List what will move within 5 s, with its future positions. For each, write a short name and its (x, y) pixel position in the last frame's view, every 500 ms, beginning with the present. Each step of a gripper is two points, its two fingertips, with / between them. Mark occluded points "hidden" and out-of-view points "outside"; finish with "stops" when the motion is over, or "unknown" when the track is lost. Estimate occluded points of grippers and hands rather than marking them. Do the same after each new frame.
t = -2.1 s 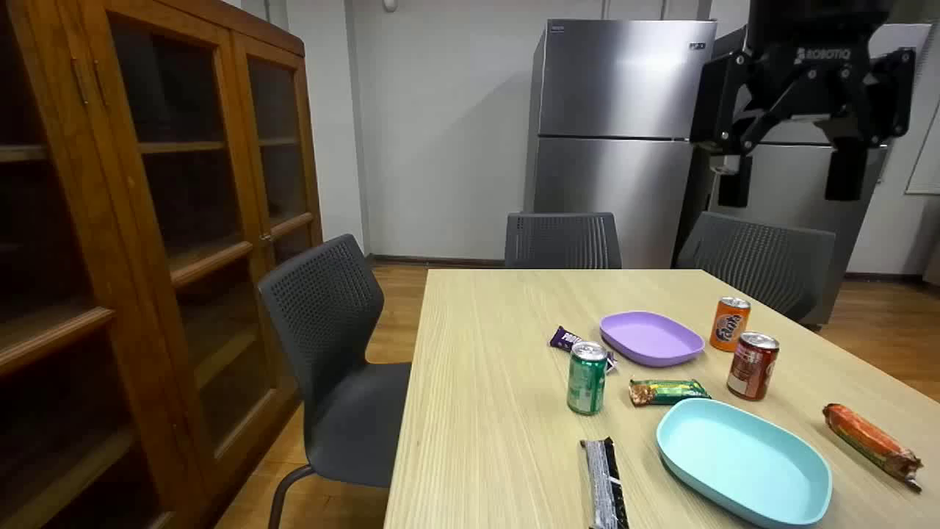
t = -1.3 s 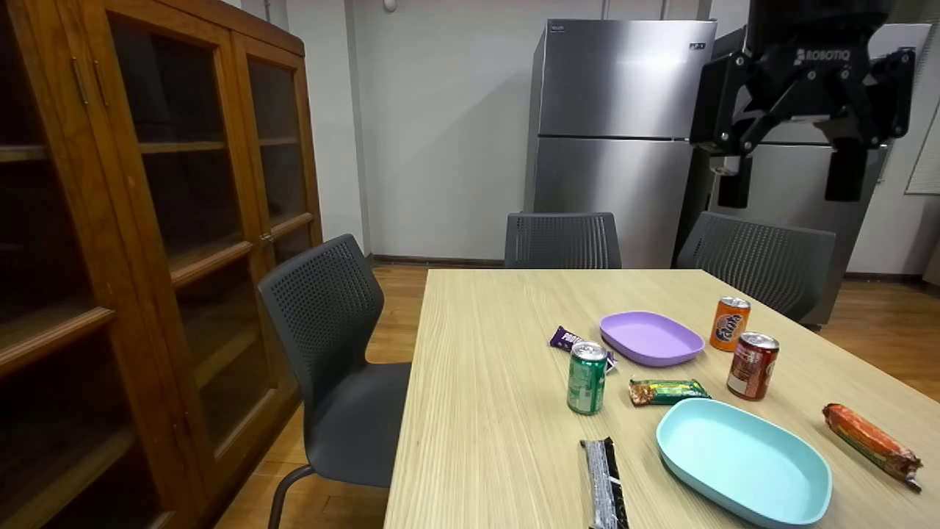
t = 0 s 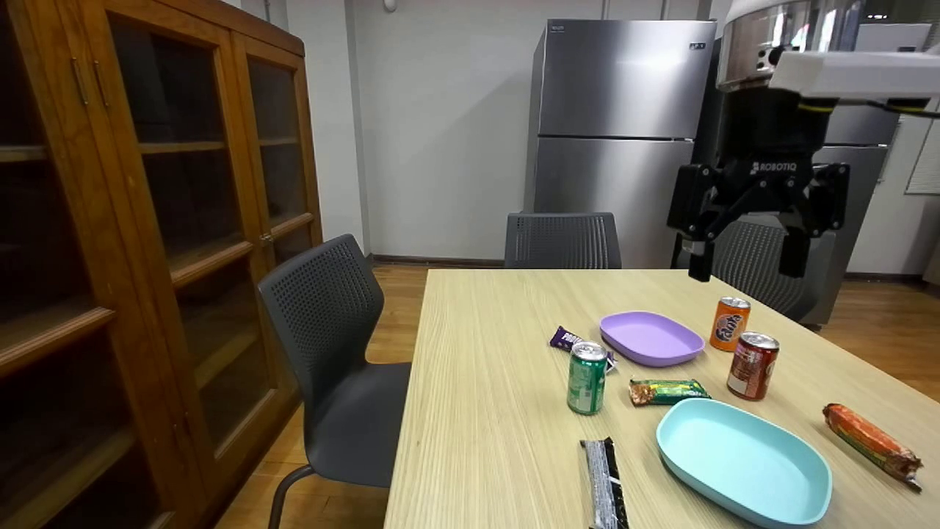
gripper: (784, 273)/(704, 278) (781, 299)/(709, 308) (773, 299)/(706, 310) (778, 311)/(710, 323) (796, 371)/(728, 391) (756, 370)/(695, 391) (718, 352)/(663, 371) (681, 343)/(630, 360) (652, 338)/(605, 353) (628, 342)/(583, 354) (616, 347)/(572, 357)

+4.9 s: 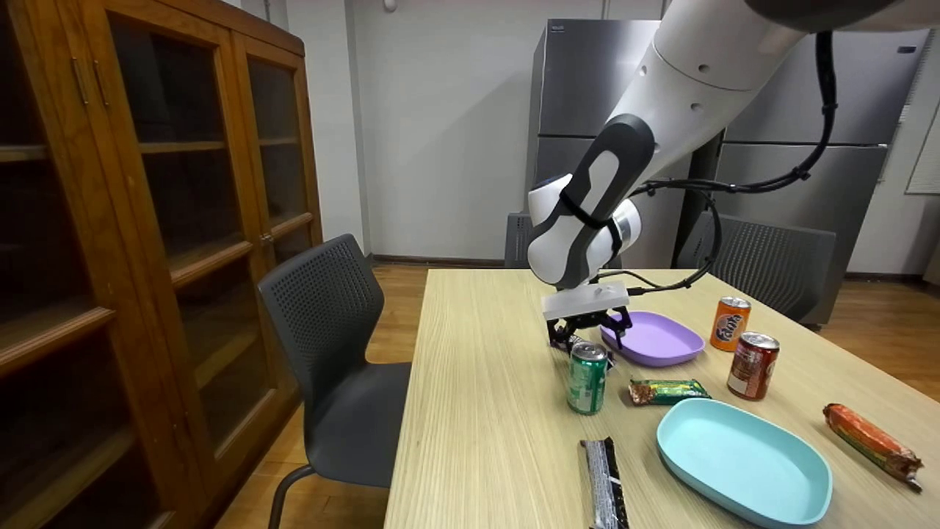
purple snack packet: (583, 350) (583, 350) (583, 350) (582, 350) (582, 350) (579, 347) (578, 332) (582, 305) (619, 314) (672, 346) (717, 389)
gripper: (617, 347)/(573, 356) (609, 347)/(565, 354) (602, 347)/(560, 353) (602, 346)/(559, 351) (601, 349)/(561, 351) (589, 350)/(574, 350) (586, 339)/(578, 339) (586, 309)/(579, 309) (620, 313)/(612, 313) (678, 351)/(668, 351) (729, 397)/(716, 397)

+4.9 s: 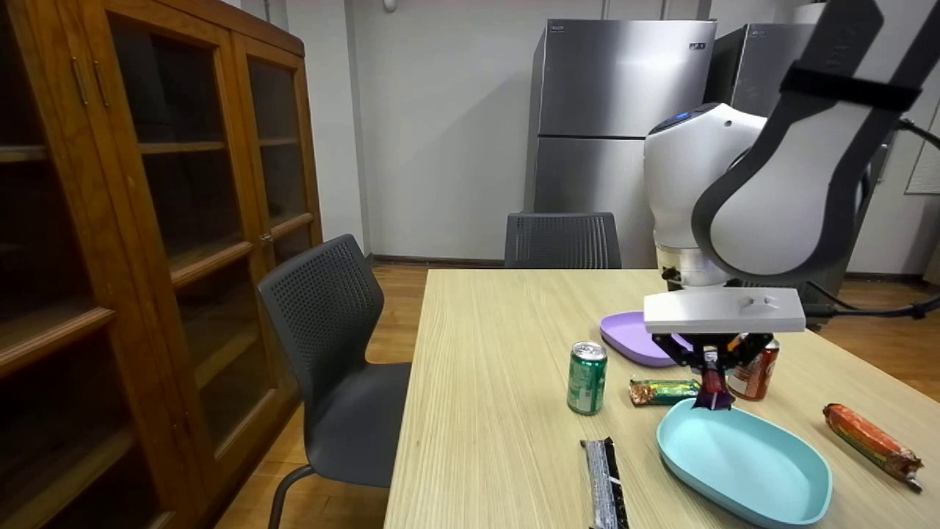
purple snack packet: (712, 382) (729, 408) (715, 420) (705, 432) stops
gripper: (718, 385)/(706, 385) (740, 415)/(727, 414) (732, 428)/(720, 427) (718, 434)/(706, 432) (737, 432)/(699, 429) (744, 388)/(676, 387) (770, 377)/(698, 378) (814, 380)/(737, 380) (799, 377)/(724, 377) (798, 367)/(726, 364) (838, 371)/(766, 368)

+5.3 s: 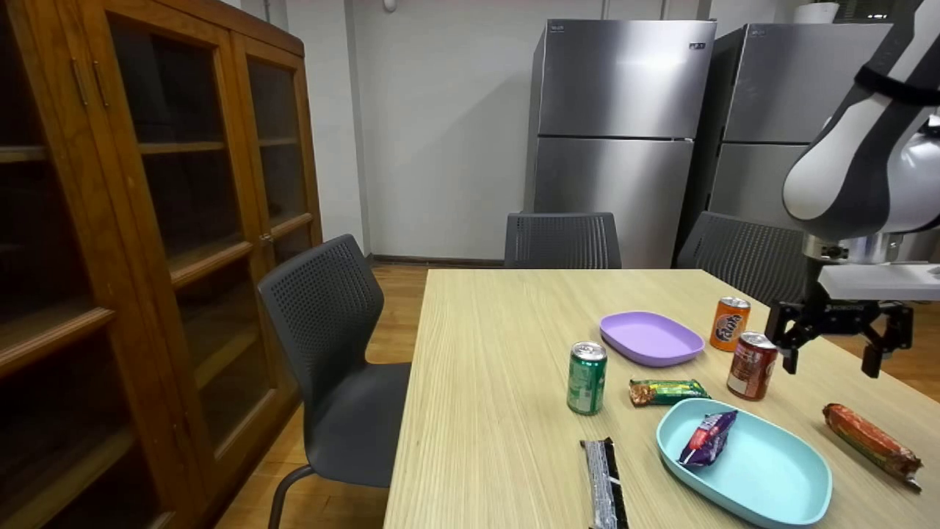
orange snack packet: (872, 444) (872, 444) (872, 444) (873, 444) (875, 444) (886, 437) (895, 413) (904, 409) (859, 418) (804, 420) (770, 423)
gripper: (864, 373)/(793, 373) (901, 385)/(829, 387) (912, 403)/(842, 405) (897, 418)/(833, 423) (881, 428)/(833, 432) (865, 420)/(847, 421) (874, 392)/(856, 394) (884, 389)/(864, 392) (845, 400)/(824, 401) (788, 403)/(766, 403) (763, 405)/(741, 404)

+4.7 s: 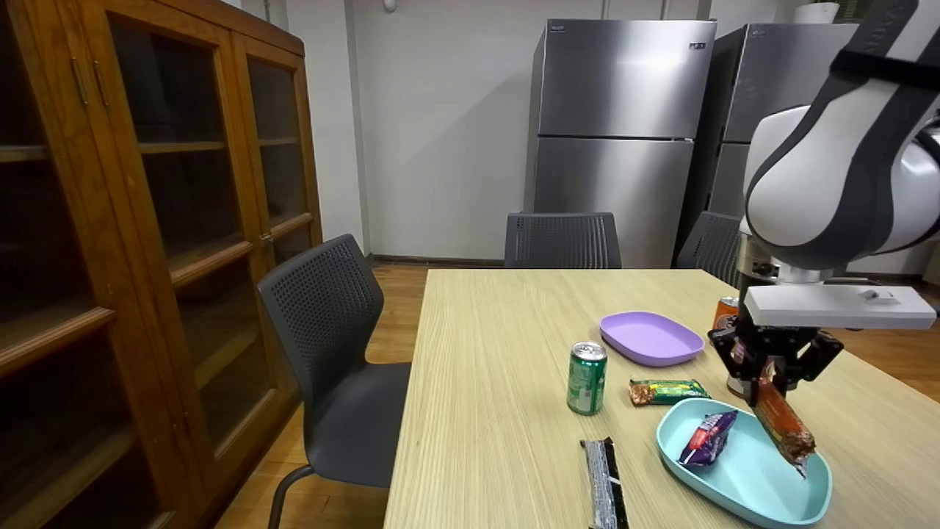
orange snack packet: (781, 419) (759, 426) (747, 438) (744, 449) stops
gripper: (773, 403)/(751, 403) (760, 413)/(738, 411) (754, 429)/(731, 425) (771, 417)/(715, 410) (773, 376)/(701, 368) (755, 359)/(686, 349) (729, 362)/(665, 349) (712, 368)/(652, 355) (706, 380)/(648, 366) (705, 388)/(649, 373) (700, 391)/(646, 374)

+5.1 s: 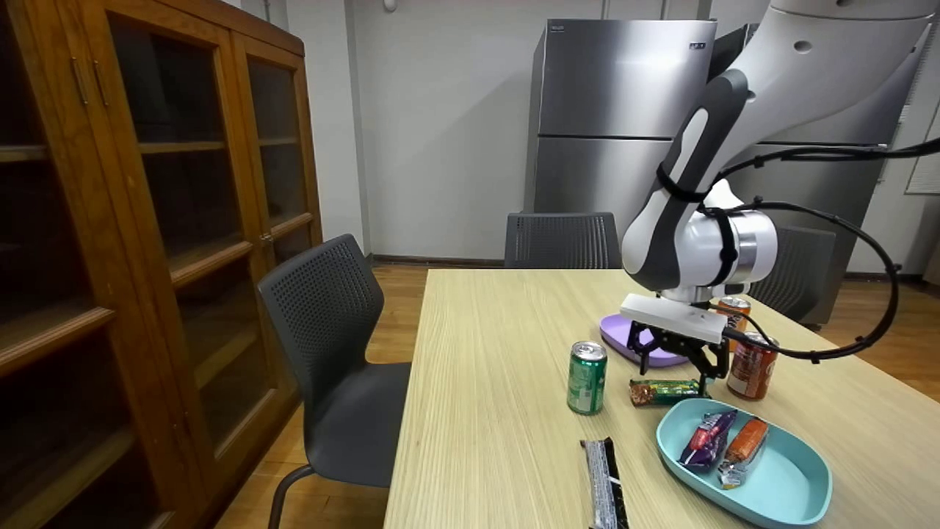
green snack packet: (668, 392) (668, 392) (662, 391) (664, 392) (668, 394) (679, 399) stops
gripper: (700, 392)/(646, 375) (698, 396)/(644, 379) (688, 393)/(646, 380) (671, 389)/(659, 385) (668, 389)/(663, 387) (685, 390)/(648, 379) (694, 386)/(642, 369) (700, 384)/(646, 367) (719, 397)/(663, 378) (729, 400)/(672, 380) (739, 403)/(681, 382)

